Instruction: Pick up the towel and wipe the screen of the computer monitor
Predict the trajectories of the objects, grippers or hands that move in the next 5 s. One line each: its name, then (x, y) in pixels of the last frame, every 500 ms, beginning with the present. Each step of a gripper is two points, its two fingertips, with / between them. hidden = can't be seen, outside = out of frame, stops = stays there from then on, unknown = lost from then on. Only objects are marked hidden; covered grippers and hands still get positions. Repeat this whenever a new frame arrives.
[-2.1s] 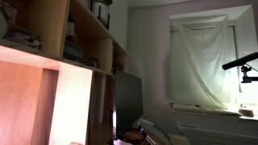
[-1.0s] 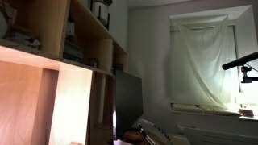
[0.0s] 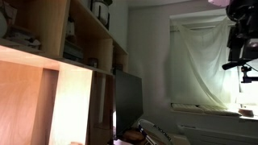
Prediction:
gripper: (231, 61)/(246, 58) (194, 67)/(203, 69) (180, 88)/(189, 98) (176, 104)/(186, 119) (176, 106)/(185, 121) (167, 141)/outside outside outside outside outside outside

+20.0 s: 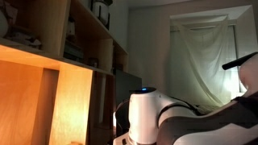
gripper: outside outside outside outside outside outside outside outside outside outside (130, 139)/(130, 142)

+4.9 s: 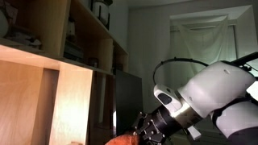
orange towel: (123, 142) (112, 134) (101, 124) (93, 114) (107, 114) (121, 118) (124, 119) (123, 118) (127, 100) (130, 82) (132, 83)
gripper: (131, 142)/outside (122, 124)/(122, 126) (111, 101)/(111, 103) (106, 79)/(106, 81) (118, 77)/(117, 78) (137, 91)/(136, 93) (137, 91)/(136, 93) (137, 88)/(136, 90) (138, 59)/(137, 60) (145, 48)/(144, 50) (145, 50)/(145, 51)

